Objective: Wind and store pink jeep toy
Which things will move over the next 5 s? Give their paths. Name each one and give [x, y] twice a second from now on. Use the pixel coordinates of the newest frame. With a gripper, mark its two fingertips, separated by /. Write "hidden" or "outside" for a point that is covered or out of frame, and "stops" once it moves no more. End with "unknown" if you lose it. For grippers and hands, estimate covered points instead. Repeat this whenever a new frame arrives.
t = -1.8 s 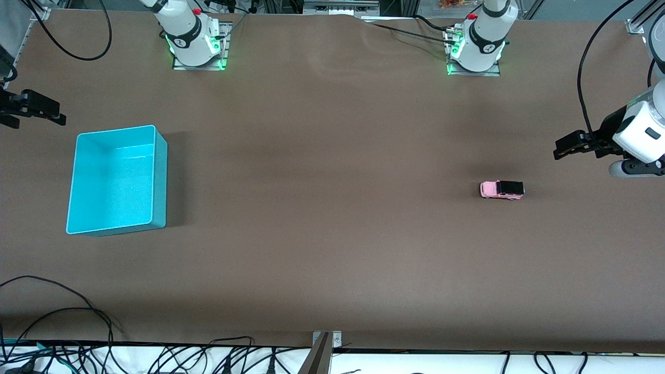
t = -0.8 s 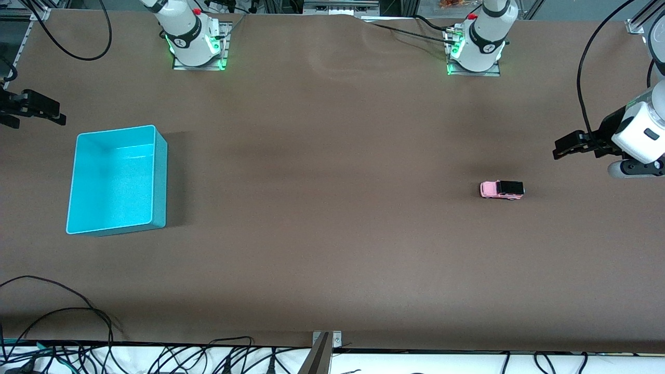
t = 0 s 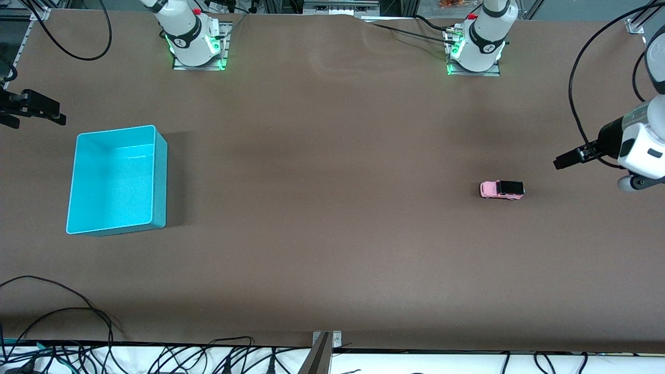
pink toy jeep: [502, 190] [502, 190] [502, 190] [502, 190] [502, 190] [502, 191] [492, 194] [463, 192] [450, 191] [456, 192] [470, 194]
robot's left gripper: [556, 165]/[589, 153] [543, 191]/[561, 163] [526, 201]/[527, 171] [517, 201]/[512, 174] [511, 202]/[508, 177] [508, 198]/[506, 185] [500, 202]/[499, 188] [466, 198]/[464, 184] [454, 197]/[452, 183] [454, 197]/[452, 184] [478, 200]/[476, 187]

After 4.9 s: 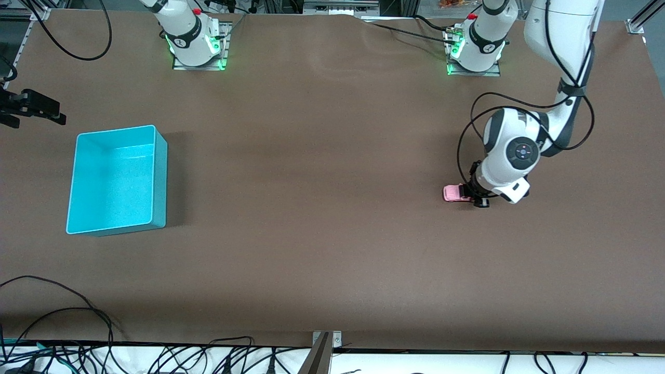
pink toy jeep: [464, 193] [494, 196] [524, 198] [530, 199] [506, 197] [452, 192] [372, 184] [271, 172] [185, 162] [180, 161] [180, 161]
robot's left gripper: [471, 200]/[470, 186] [510, 204]/[508, 190] [538, 205]/[535, 191] [550, 219]/[545, 192] [573, 210]/[573, 180] [600, 212]/[612, 183] [603, 206]/[635, 190] [593, 200]/[632, 197] [582, 185]/[620, 185] stops

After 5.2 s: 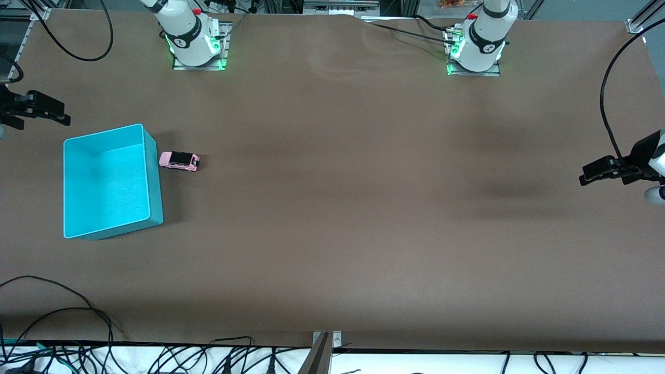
robot's left gripper: [583, 181]/[621, 180] [572, 181]/[611, 181] [566, 180]/[605, 182] stops
robot's right gripper: [27, 126]/[68, 122] [37, 130]/[77, 126] [46, 134]/[86, 132] [84, 148]/[120, 145] [127, 147]/[159, 144] [144, 148]/[174, 145] [158, 145]/[185, 143] [165, 147]/[189, 153] [173, 147]/[186, 164] [180, 149]/[185, 170] [185, 153]/[187, 173]

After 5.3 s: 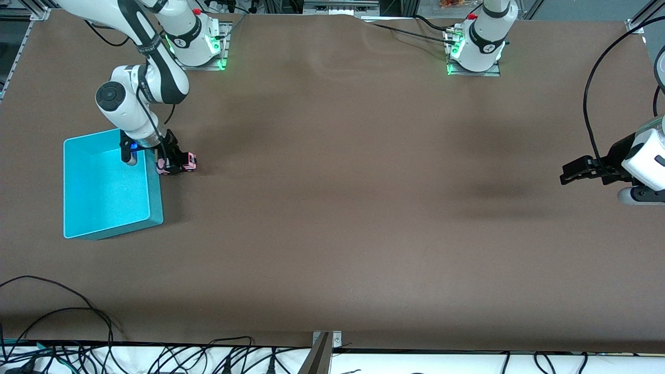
pink toy jeep: [177, 163] [175, 164] [176, 162] [155, 161] [128, 159] [115, 155] [106, 156] [99, 158] stops
robot's right gripper: [184, 159]/[185, 172] [180, 159]/[183, 171] [181, 157]/[188, 167] [158, 153]/[171, 160] [125, 153]/[140, 156] [111, 150]/[125, 151] [101, 151]/[115, 153] [99, 155]/[114, 156] [95, 155]/[116, 157] [85, 159]/[111, 160] [81, 157]/[109, 158]

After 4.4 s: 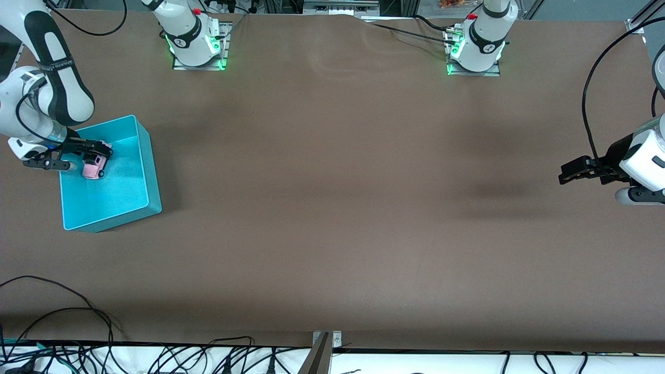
robot's right gripper: [86, 156]/[112, 159] [83, 160]/[111, 161] [72, 146]/[103, 144] [69, 136]/[104, 136] [53, 116]/[92, 116] [41, 102]/[83, 103] [19, 99]/[59, 101] [30, 111]/[68, 112] [31, 112]/[69, 113] stops

